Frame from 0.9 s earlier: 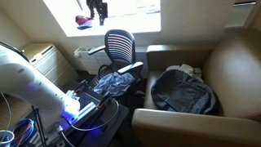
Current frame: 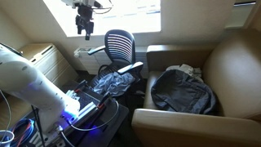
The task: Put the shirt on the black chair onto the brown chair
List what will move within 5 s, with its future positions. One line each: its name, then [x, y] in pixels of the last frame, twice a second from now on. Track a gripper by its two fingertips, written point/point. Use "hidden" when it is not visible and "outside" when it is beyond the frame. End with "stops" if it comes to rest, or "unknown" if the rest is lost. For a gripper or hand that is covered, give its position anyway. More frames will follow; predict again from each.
black robot gripper: [87, 40]/[79, 34] [85, 41]/[81, 37] [84, 43]/[83, 39] [89, 47]/[91, 43] [91, 49]/[95, 44] [97, 63]/[103, 59] [100, 74]/[108, 70] [102, 77]/[112, 73] [105, 81]/[115, 77] [106, 81]/[115, 77] [109, 77]/[113, 76]

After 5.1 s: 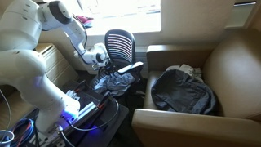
light blue striped shirt: [115, 84] [117, 81] [121, 76] [124, 71] [128, 59] [135, 36] [137, 29] [179, 24] [180, 37] [187, 50] [215, 63]
black robot gripper: [111, 76]/[113, 75] [116, 68]/[118, 67] [121, 56]/[123, 55] [125, 44]/[127, 42] [131, 35]/[133, 34] outside outside outside outside [189, 15]/[191, 13] outside

